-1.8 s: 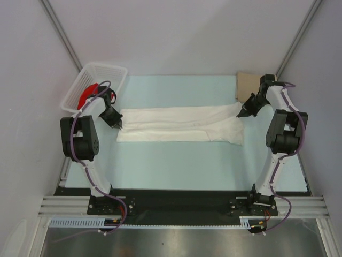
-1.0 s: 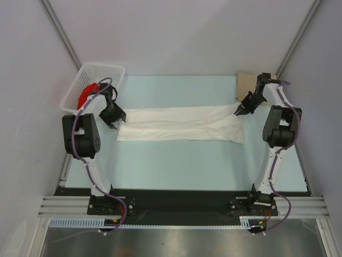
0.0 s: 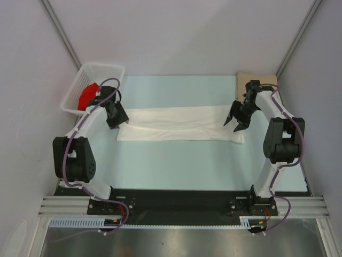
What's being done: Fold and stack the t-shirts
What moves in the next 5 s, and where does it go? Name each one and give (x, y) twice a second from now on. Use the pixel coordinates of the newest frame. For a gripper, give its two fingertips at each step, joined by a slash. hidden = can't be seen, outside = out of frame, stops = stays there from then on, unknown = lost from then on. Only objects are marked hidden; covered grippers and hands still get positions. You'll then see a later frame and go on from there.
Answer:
robot's left gripper: (119, 127)/(126, 122) (114, 137)/(122, 133) (118, 134)/(124, 132) (120, 136)/(122, 135) (120, 136)/(120, 136) (120, 137)/(120, 137) (117, 142)/(117, 142) (114, 147)/(122, 141) (120, 134)/(129, 129) (123, 130)/(129, 126) (122, 130)/(129, 126)
robot's right gripper: (225, 125)/(234, 131) (235, 131)/(241, 136) (237, 130)/(243, 135) (238, 131)/(242, 135) (240, 136)/(246, 140) (244, 142)/(244, 142) (251, 147)/(251, 147) (246, 135)/(254, 139) (239, 127)/(245, 131) (241, 129)/(245, 132) (242, 130)/(245, 132)

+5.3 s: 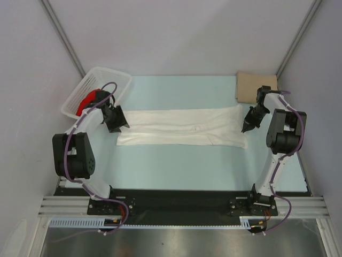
white t-shirt: (184, 127) (184, 127) (184, 128) (185, 132) (184, 137) (184, 139) (184, 136) (184, 132) stops
robot's left gripper: (122, 130)/(129, 127) (120, 131)/(126, 128) (122, 130)/(122, 130) (118, 141)/(118, 141) (115, 164)/(115, 164) (114, 168)/(114, 168) (113, 144)/(113, 144) (115, 137)/(115, 137) (116, 137)/(116, 137) (110, 138)/(119, 132) (111, 141)/(124, 133)
robot's right gripper: (243, 132)/(243, 132) (243, 131)/(243, 131) (244, 130)/(244, 130) (246, 145)/(246, 145) (248, 167)/(248, 167) (250, 166)/(250, 166) (251, 137)/(251, 137) (249, 131)/(249, 131) (247, 129)/(247, 129) (245, 125)/(246, 125) (243, 116)/(250, 121)

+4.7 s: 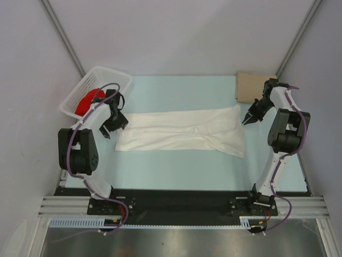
robot's left gripper: (109, 137)/(122, 129) (115, 140)/(127, 133) (119, 144)/(127, 141) (121, 144)/(121, 144) (112, 142)/(121, 138) (133, 136)/(134, 136) (134, 140)/(134, 140) stops
robot's right gripper: (243, 123)/(244, 124) (239, 118)/(247, 123) (219, 136)/(223, 140) (225, 136)/(230, 139) (229, 132)/(234, 136) (231, 131)/(231, 131) (222, 113)/(222, 113) (220, 113)/(220, 113) (219, 114)/(219, 114) (217, 110)/(217, 110) (217, 118)/(217, 118)

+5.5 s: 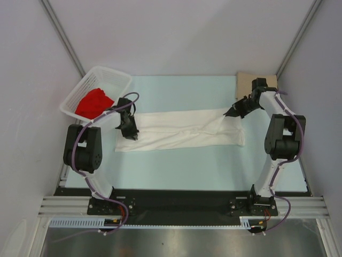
robot's left gripper: (136, 139)/(137, 138) (136, 140)/(137, 139) (136, 140)/(137, 139) (136, 140)/(137, 140) (136, 140)/(137, 139) (136, 140)/(137, 139) (136, 140)/(137, 139) (156, 129)/(163, 128) (196, 135)/(201, 134) (196, 134)/(203, 131) (195, 132)/(201, 129)
robot's right gripper: (224, 116)/(224, 116) (225, 130)/(226, 133) (211, 132)/(213, 133) (211, 135)/(217, 135) (211, 132)/(215, 132) (208, 134)/(208, 134) (204, 136)/(207, 139) (235, 119)/(239, 122) (236, 121)/(243, 127) (229, 123)/(235, 127) (228, 123)/(233, 127)

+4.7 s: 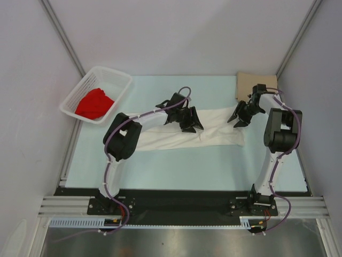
robot's left gripper: (196, 131)/(203, 128) (195, 134)/(201, 130) (199, 133)/(204, 129) (200, 134)/(201, 132) (199, 134)/(199, 134) (194, 136)/(202, 131) (177, 120)/(188, 118) (143, 137)/(155, 134) (128, 137)/(142, 134) (119, 155)/(129, 149) (118, 155)/(125, 150)
robot's right gripper: (228, 122)/(234, 127) (227, 123)/(232, 126) (227, 123)/(231, 125) (228, 122)/(230, 124) (232, 124)/(232, 124) (237, 123)/(243, 126) (233, 140)/(240, 150) (237, 142)/(242, 149) (243, 141)/(243, 141) stops

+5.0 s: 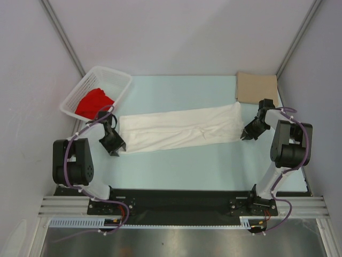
white t-shirt: (181, 129) (180, 130) (179, 131) (178, 132) (177, 133) (177, 133) (177, 133) (173, 138) (168, 142) (165, 144) (165, 144)
robot's left gripper: (119, 155)/(124, 150) (125, 155)/(125, 155) (142, 173)/(142, 173) (140, 176)/(152, 166) (119, 140)/(130, 136) (118, 146)/(130, 146) (127, 145)/(127, 145) (121, 162)/(121, 162) (114, 161)/(122, 151) (110, 153)/(120, 143) (126, 141)/(139, 135)
robot's right gripper: (242, 138)/(243, 139) (240, 132)/(240, 133) (228, 111)/(228, 111) (232, 107)/(238, 111) (235, 109)/(244, 113) (224, 111)/(233, 115) (216, 104)/(228, 111) (202, 99)/(216, 107) (195, 108)/(208, 114) (194, 113)/(207, 116) (192, 106)/(207, 106)

